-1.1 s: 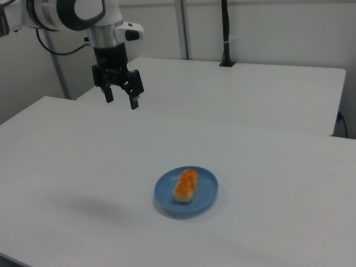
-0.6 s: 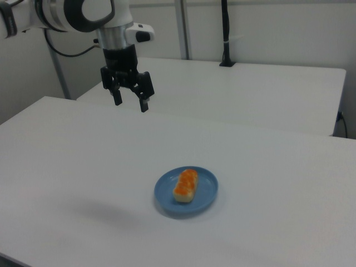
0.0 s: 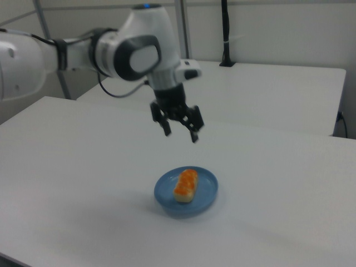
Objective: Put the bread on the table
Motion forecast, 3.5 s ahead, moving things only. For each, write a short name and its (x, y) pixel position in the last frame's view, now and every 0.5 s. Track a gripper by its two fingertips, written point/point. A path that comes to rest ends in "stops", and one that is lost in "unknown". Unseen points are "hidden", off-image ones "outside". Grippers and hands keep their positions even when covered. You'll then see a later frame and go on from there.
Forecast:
orange-topped bread loaf: (186, 186) (185, 182) (185, 178) (184, 172) (148, 125) (132, 139) (117, 159) (105, 176)
gripper: (195, 141)/(170, 135) (202, 169)/(176, 166) (203, 190)/(178, 188) (191, 180)/(181, 178) (157, 133)/(148, 131) (101, 136)/(93, 134) (110, 167)/(95, 165) (113, 152)/(93, 149)

